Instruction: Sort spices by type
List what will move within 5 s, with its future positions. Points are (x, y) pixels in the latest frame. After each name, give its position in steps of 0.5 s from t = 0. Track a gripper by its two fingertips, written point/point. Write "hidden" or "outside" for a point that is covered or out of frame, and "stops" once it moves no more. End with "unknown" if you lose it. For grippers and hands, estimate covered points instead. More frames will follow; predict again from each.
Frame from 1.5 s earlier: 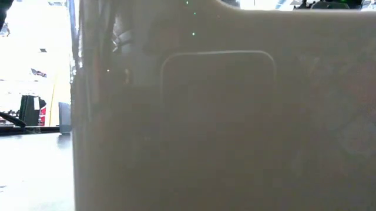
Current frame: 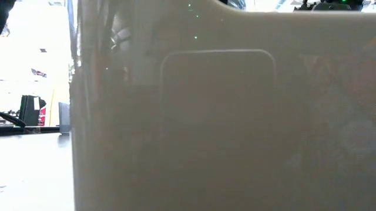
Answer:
right gripper: outside outside outside outside outside outside outside outside (308, 24)/(336, 24) (315, 16)/(347, 18) outside

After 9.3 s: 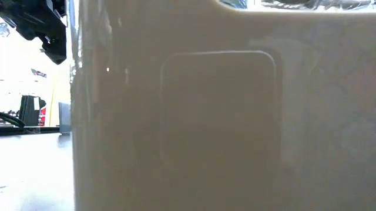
spice jar with white label: (293, 0) (322, 2) (296, 9) (290, 12) (293, 12) (291, 11) (287, 10) (283, 9) stops
right gripper: outside outside (258, 21)/(305, 29) (259, 21)/(310, 30) (261, 21)/(317, 32) (260, 19)/(317, 30) outside outside outside outside outside

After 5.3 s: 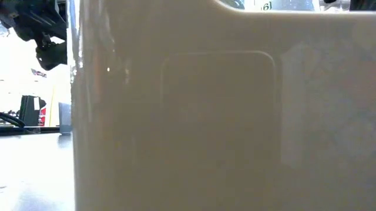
left gripper: (81, 64)/(97, 47) (63, 58)/(79, 33) (46, 52)/(61, 19) outside outside outside outside outside outside outside outside

